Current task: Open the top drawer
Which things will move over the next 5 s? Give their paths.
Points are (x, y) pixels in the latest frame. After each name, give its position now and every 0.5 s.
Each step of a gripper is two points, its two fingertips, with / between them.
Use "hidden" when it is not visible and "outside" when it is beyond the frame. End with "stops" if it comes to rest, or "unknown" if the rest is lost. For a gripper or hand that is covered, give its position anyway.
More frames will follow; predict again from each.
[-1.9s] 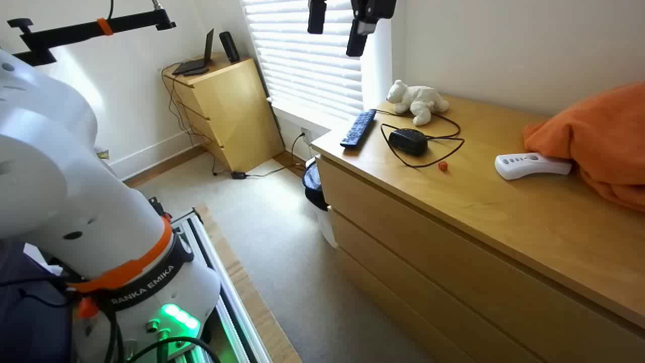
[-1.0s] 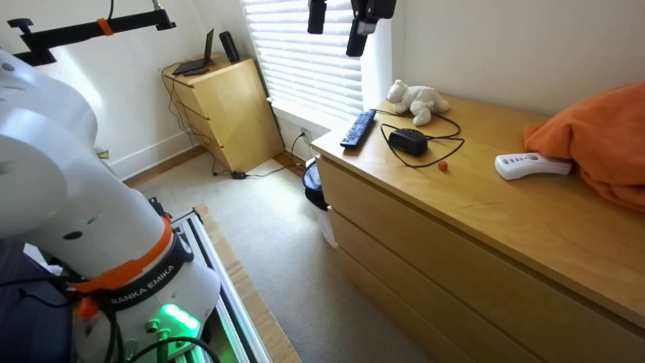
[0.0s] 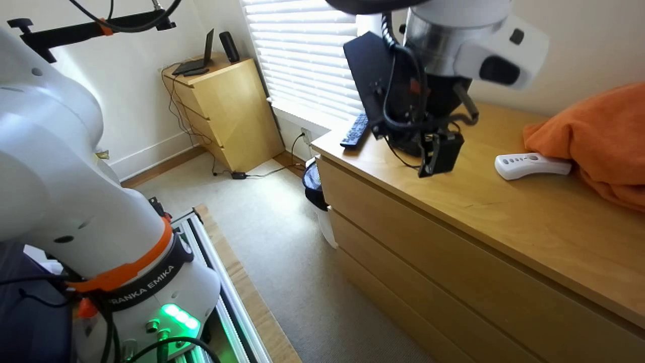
black two-finger gripper: (392, 147)/(423, 175) (390, 200)/(418, 232) (396, 228)/(422, 265) (401, 226)/(426, 265) (415, 229)/(436, 276) (428, 223)/(441, 280) (432, 225)/(439, 282) (434, 226)/(438, 283) (434, 225)/(438, 283) (438, 224)/(439, 281) (444, 226)/(439, 280)

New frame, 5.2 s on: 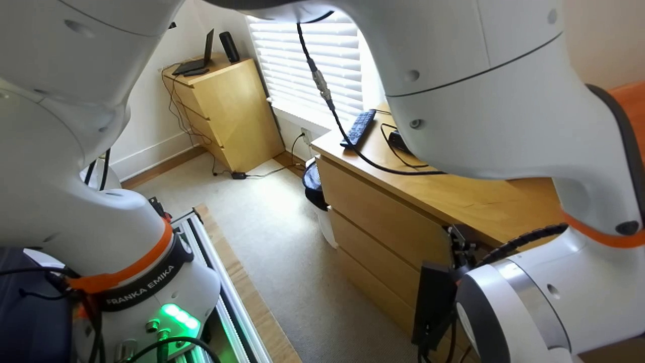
black two-finger gripper: (445, 227)/(439, 280) (448, 229)/(438, 280) (451, 230)/(437, 279) (451, 228)/(435, 275) (451, 225)/(433, 269) (444, 239)/(426, 283) (440, 241)/(423, 286) (444, 234)/(428, 280) (450, 230)/(433, 276) stops

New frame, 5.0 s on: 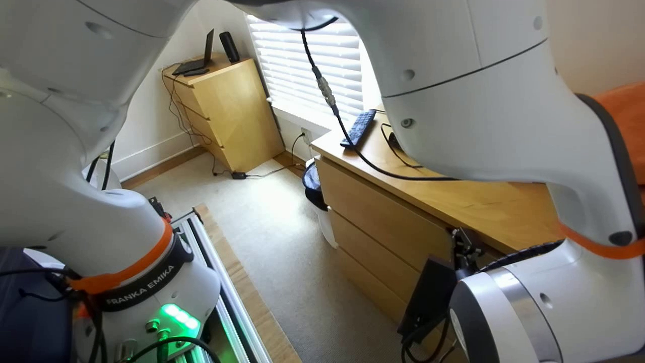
light wooden drawer with grey interior: (457, 269) (455, 270) (450, 272) (441, 275) stops
black two-finger gripper: (450, 231)/(432, 276) (447, 232)/(428, 275) (438, 240)/(417, 281) (424, 255)/(402, 299) (415, 264)/(390, 312) (416, 254)/(388, 302) (417, 242)/(388, 290) (423, 217)/(402, 260) (436, 234)/(437, 264) (444, 254)/(461, 287) (437, 270)/(465, 305)

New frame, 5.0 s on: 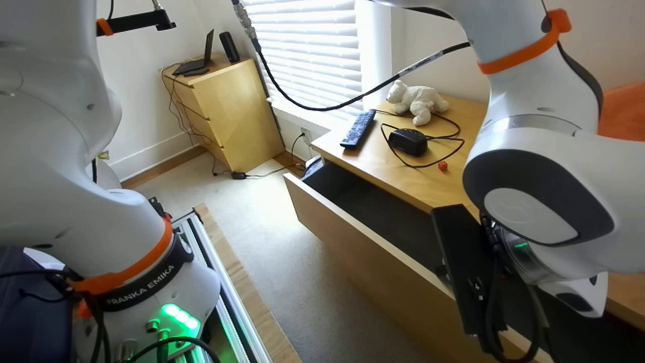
light wooden drawer with grey interior: (436, 277) (434, 278) (434, 278) (433, 279) (429, 280) (423, 282) (418, 283) stops
black two-finger gripper: (437, 270)/(465, 305) (431, 277)/(464, 312) (433, 270)/(466, 307) (427, 276)/(460, 315) (417, 288)/(450, 329) (402, 311)/(434, 352) (395, 322)/(428, 362) (419, 298)/(448, 336) (425, 242)/(448, 276) (414, 176)/(438, 212) (413, 133)/(448, 166)

